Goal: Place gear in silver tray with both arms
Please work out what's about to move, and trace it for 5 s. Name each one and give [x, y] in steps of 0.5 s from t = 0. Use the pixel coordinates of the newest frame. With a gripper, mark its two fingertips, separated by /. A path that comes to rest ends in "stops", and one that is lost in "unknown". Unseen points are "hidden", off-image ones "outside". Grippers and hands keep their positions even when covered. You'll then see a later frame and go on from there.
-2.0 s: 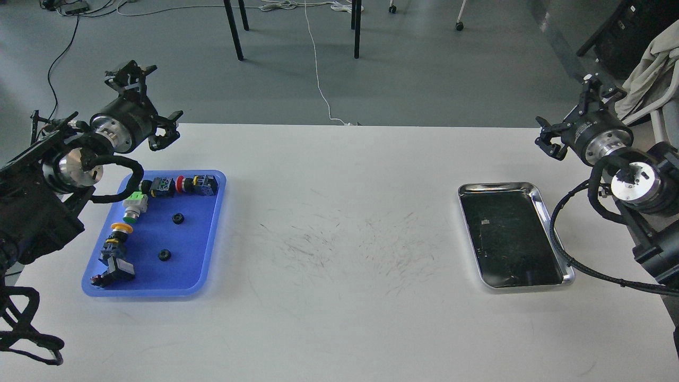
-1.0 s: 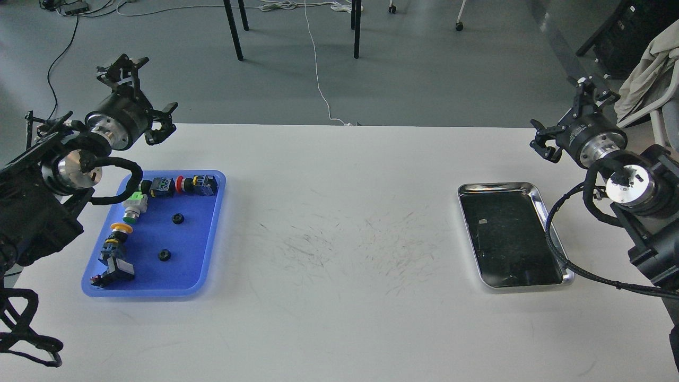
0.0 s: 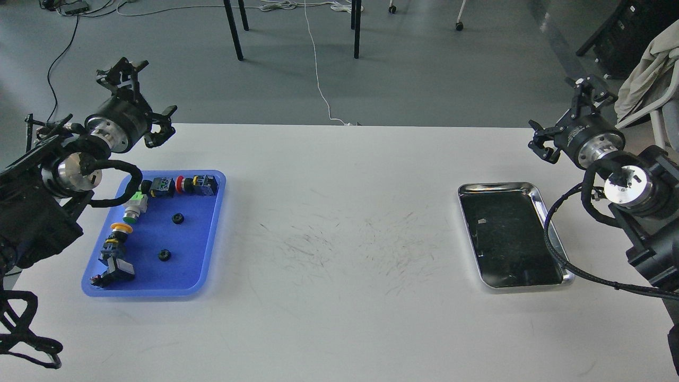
robot's left gripper: [142, 66]/[171, 106] [142, 67]/[170, 107] [142, 67]/[170, 107] [142, 66]/[170, 106] [133, 64]/[163, 104] [137, 67]/[166, 107] [133, 74]/[162, 113] [135, 81]/[164, 120] [134, 82]/[163, 120] [135, 72]/[165, 110] [119, 62]/[150, 102]
robot's right gripper: [568, 79]/[534, 118] [567, 79]/[533, 118] [565, 80]/[531, 119] [564, 81]/[530, 120] [560, 83]/[527, 121] [560, 84]/[527, 122] [556, 87]/[523, 125] [548, 98]/[516, 134] [543, 97]/[511, 134] [549, 96]/[516, 133] [557, 88]/[521, 124]

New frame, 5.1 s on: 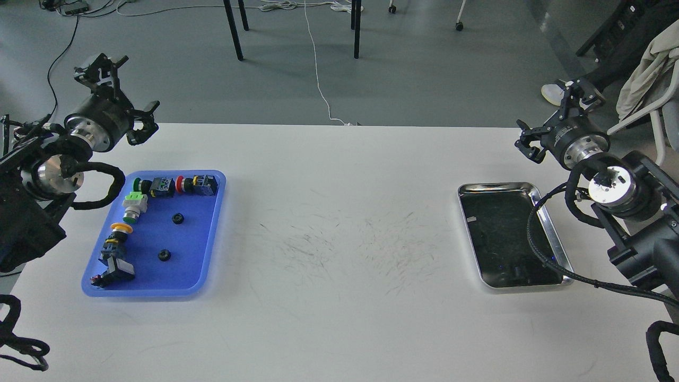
robot's left gripper: [121, 62]/[152, 102] [125, 63]/[155, 103] [117, 63]/[146, 105] [97, 61]/[122, 106] [98, 70]/[99, 111] [74, 49]/[83, 92] [104, 83]/[82, 105] [117, 92]/[92, 109] [155, 158]/[121, 155] [179, 197]/[147, 185] [189, 189]/[157, 176]
robot's right gripper: [557, 82]/[521, 119] [563, 74]/[528, 113] [565, 78]/[530, 117] [565, 79]/[531, 118] [564, 81]/[530, 120] [563, 86]/[530, 125] [569, 85]/[535, 123] [569, 87]/[535, 126] [575, 88]/[541, 127] [585, 86]/[550, 125] [586, 86]/[551, 125]

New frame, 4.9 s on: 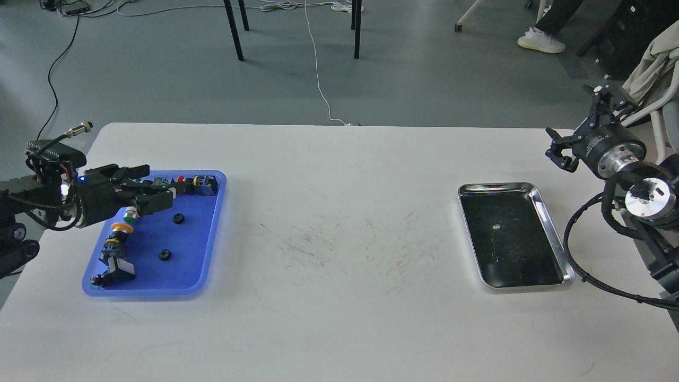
robot's left gripper: [183, 185]/[151, 172] [203, 197]/[173, 186] [191, 214]/[163, 202] [188, 207]/[162, 195] [184, 201]/[156, 191] [187, 211]/[158, 202] [197, 217]/[173, 208] [194, 217]/[170, 208] [194, 214]/[172, 206] [184, 218]/[165, 212] [194, 221]/[176, 214]

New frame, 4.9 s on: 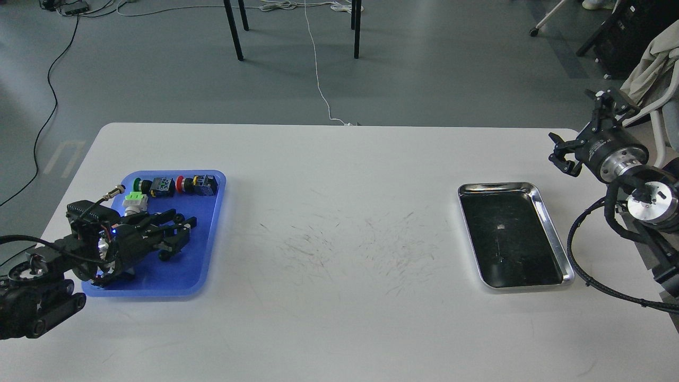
robot's left gripper: [194, 221]/[175, 214] [189, 221]/[178, 216] [182, 221]/[178, 219] [163, 191]/[159, 190] [228, 161]/[225, 159] [332, 216]/[330, 213] [394, 261]/[392, 258] [415, 272]/[413, 269] [404, 272]/[401, 269] [408, 272]/[400, 264] [418, 267]/[405, 256]
robot's right gripper: [588, 91]/[554, 130] [588, 92]/[554, 131] [588, 92]/[554, 131] [588, 93]/[554, 132] [589, 92]/[555, 131] [595, 82]/[561, 122] [602, 76]/[568, 117] [598, 76]/[565, 118] [600, 77]/[567, 119] [600, 79]/[568, 121] [583, 91]/[555, 133]

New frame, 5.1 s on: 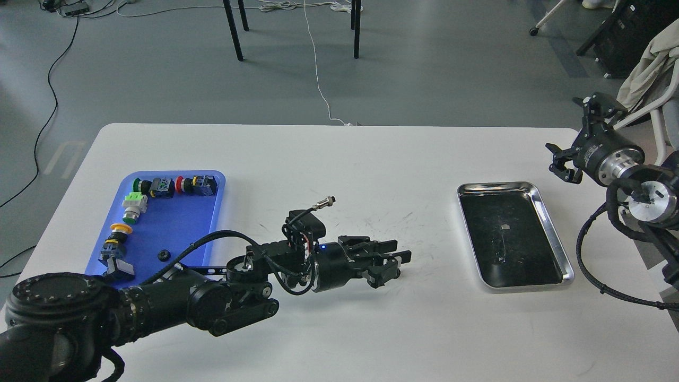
robot's left gripper: [411, 258]/[397, 247] [335, 171]/[314, 168] [261, 97]/[241, 111] [181, 73]/[169, 100] [142, 83]/[140, 117] [113, 87]/[118, 125] [106, 91]/[112, 129] [107, 92]/[112, 131] [106, 94]/[112, 132] [107, 97]/[113, 135] [112, 98]/[119, 135]
robot's right gripper: [575, 99]/[550, 140] [557, 94]/[534, 137] [544, 91]/[542, 133] [509, 102]/[520, 138] [472, 126]/[499, 145] [430, 172]/[462, 170] [376, 215]/[405, 198] [373, 255]/[393, 228] [387, 281]/[401, 250] [390, 283]/[401, 254] [397, 287]/[405, 257]

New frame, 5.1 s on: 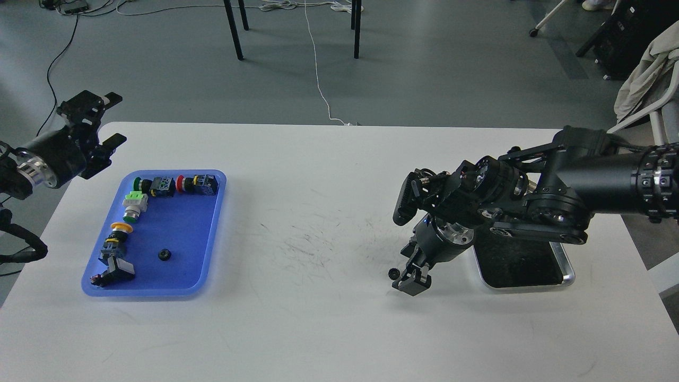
robot's right gripper: [399, 288]/[407, 257] [396, 287]/[404, 258] [390, 289]/[396, 264] [397, 288]/[402, 267] [397, 286]/[401, 269] [397, 283]/[400, 272] [398, 278]/[399, 273] [404, 271]/[409, 254] [388, 276]/[395, 251] [398, 286]/[404, 262] [402, 287]/[407, 264]

